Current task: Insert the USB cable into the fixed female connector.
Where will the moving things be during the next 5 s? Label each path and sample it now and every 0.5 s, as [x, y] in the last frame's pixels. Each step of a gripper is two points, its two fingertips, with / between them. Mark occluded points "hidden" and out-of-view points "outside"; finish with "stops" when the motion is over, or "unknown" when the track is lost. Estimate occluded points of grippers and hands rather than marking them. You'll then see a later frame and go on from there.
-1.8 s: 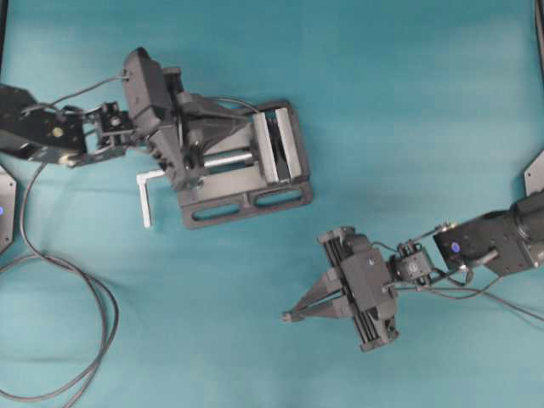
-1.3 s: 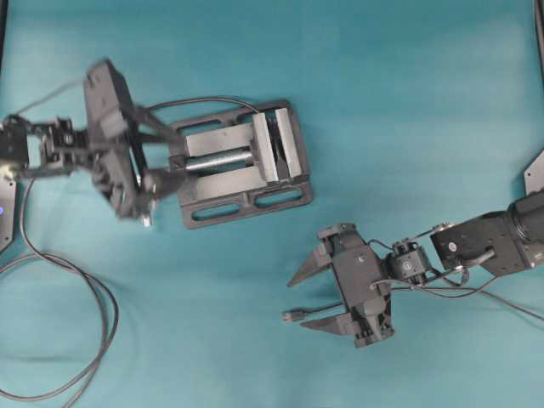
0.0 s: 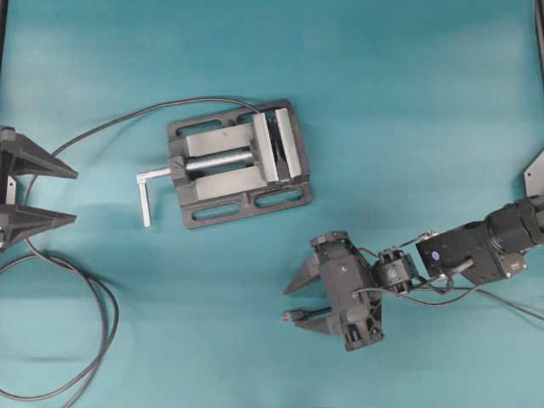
black USB cable plug: [293, 316] [293, 311] [293, 312] [296, 310] [299, 308] [300, 295] [291, 245] [286, 222] [295, 211] [294, 204] [290, 193]
robot's right gripper: [296, 332]/[283, 293] [300, 331]/[291, 297] [302, 332]/[297, 308] [305, 328]/[301, 312] [306, 328]/[303, 313] [301, 293]/[303, 279] [289, 245]/[297, 233] [288, 219]/[300, 210] [290, 218]/[304, 211] [290, 205]/[305, 199] [290, 196]/[304, 191]

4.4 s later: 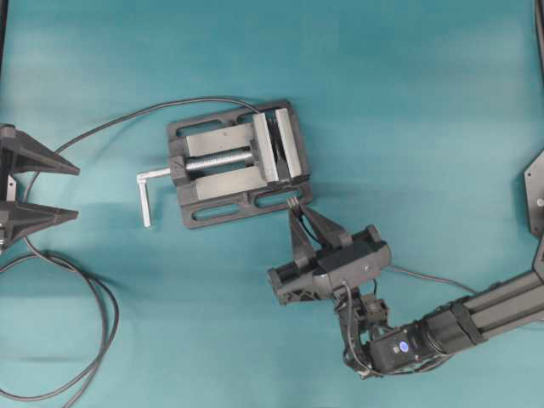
black USB cable plug: [295, 207] [291, 193] [286, 191] [286, 189] [286, 187] [286, 185] [286, 183] [285, 179] [284, 175] stops
robot's right gripper: [292, 209]/[306, 204] [290, 197]/[304, 192] [285, 196]/[299, 192] [285, 194]/[299, 190] [285, 192]/[300, 188] [289, 192]/[303, 188] [288, 190]/[302, 186] [285, 185]/[299, 182] [284, 181]/[299, 178] [278, 177]/[292, 173] [277, 177]/[292, 173]

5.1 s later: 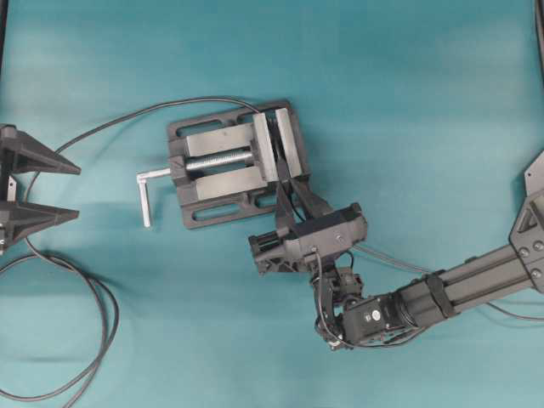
robot's right gripper: [277, 177]/[292, 173] [277, 177]/[292, 172] [269, 178]/[296, 170] [263, 180]/[298, 170] [264, 180]/[299, 169] [270, 178]/[306, 168] [278, 174]/[314, 165] [274, 188]/[311, 178] [273, 199]/[310, 188] [289, 206]/[324, 187] [304, 211]/[333, 184]

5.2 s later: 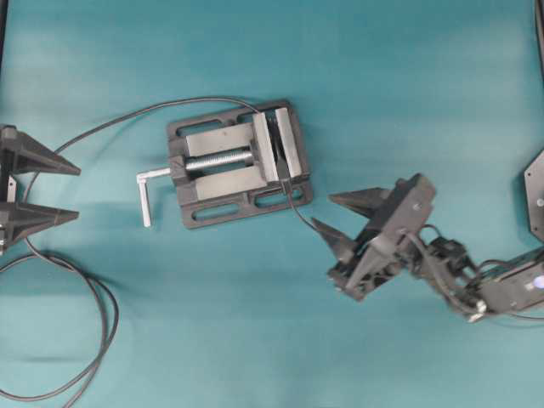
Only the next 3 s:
robot's right gripper: [314, 216]/[341, 185] [345, 218]/[375, 168] [395, 200]/[416, 145] [431, 171]/[447, 115] [430, 153]/[449, 100] [434, 176]/[444, 120] [454, 190]/[457, 132]

